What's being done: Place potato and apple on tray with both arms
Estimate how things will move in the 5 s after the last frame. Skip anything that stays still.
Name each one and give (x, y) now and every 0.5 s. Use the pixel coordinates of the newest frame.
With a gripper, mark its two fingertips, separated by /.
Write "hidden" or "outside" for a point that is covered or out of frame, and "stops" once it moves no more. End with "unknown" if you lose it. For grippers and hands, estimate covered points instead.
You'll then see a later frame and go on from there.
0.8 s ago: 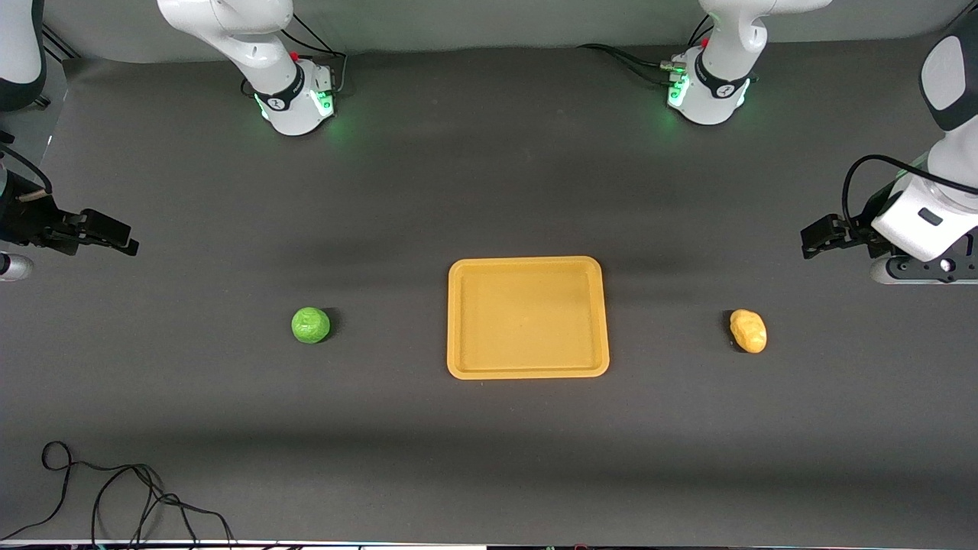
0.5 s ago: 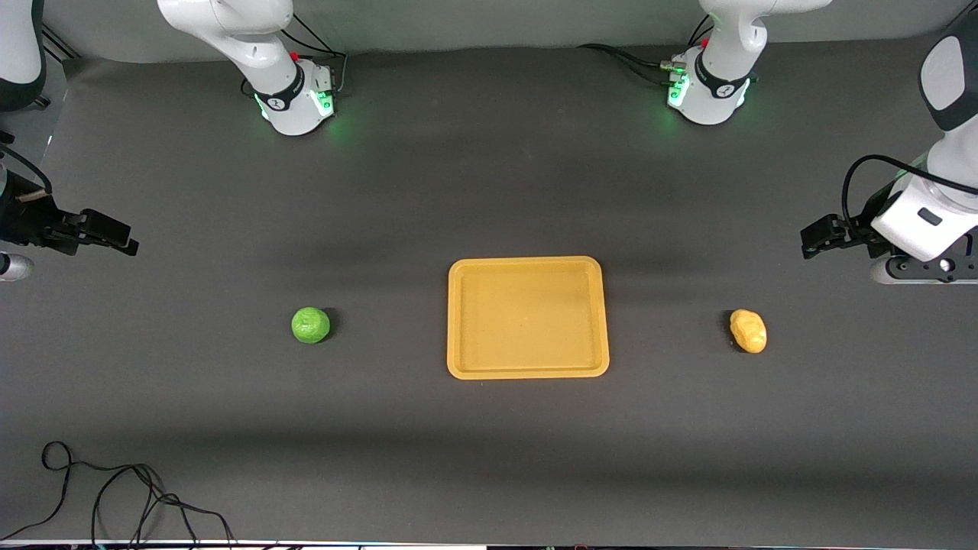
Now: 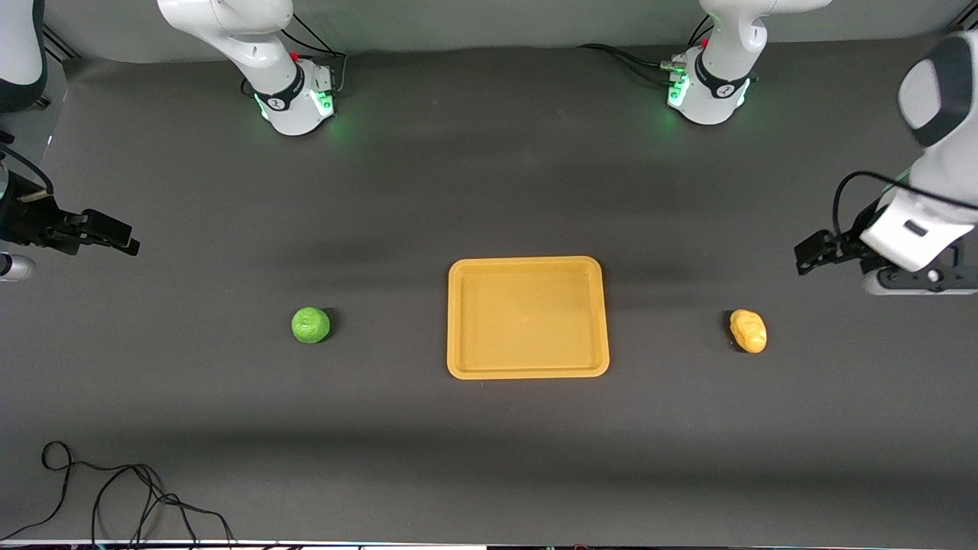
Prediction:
yellow potato: (747, 330) (747, 330) (747, 330) (747, 332) (749, 339) (629, 327) hidden hidden hidden (576, 324) (576, 324)
robot's left gripper: (801, 270)/(860, 269) (764, 298)/(813, 298) (737, 324)/(781, 324) (726, 327)/(758, 328) (727, 333)/(756, 332) (609, 323)/(638, 322) (556, 312)/(583, 313) (560, 319)/(588, 319) (563, 319)/(604, 319) (621, 330)/(671, 323) (723, 294)/(780, 291)
robot's right gripper: (80, 249)/(135, 250) (83, 249)/(138, 250) (84, 249)/(139, 250) (86, 249)/(140, 250) (86, 249)/(140, 250) (88, 251)/(143, 251) (158, 272)/(214, 265) (211, 295)/(262, 287) (262, 305)/(306, 300) (282, 325)/(321, 321) (296, 332)/(327, 329)

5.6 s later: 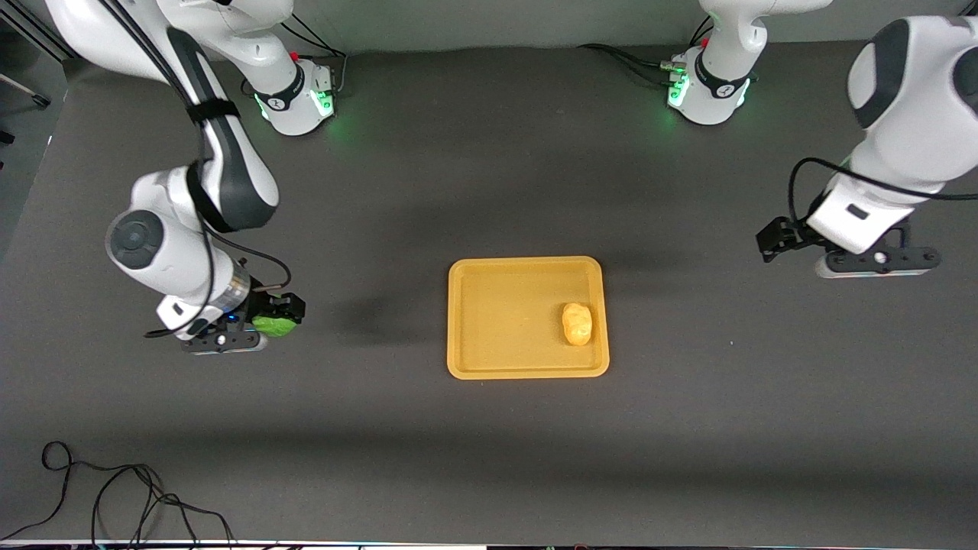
green apple: (275, 316) (379, 294) (496, 283) (521, 308) (520, 317) stops
robot's left gripper: (767, 257)/(825, 254) (803, 260)/(860, 256) (815, 231)/(876, 227) (821, 235)/(883, 231) (817, 239)/(878, 234) (822, 247)/(884, 243) (826, 250)/(889, 247) stops
robot's right gripper: (261, 321)/(297, 319) (348, 296)/(388, 300) (482, 278)/(519, 285) (500, 313)/(532, 317) (499, 323)/(531, 327) (492, 314)/(534, 320) (429, 277)/(481, 286) (246, 275)/(307, 275) (105, 260)/(165, 254) (70, 260)/(129, 256) (66, 252)/(125, 249)

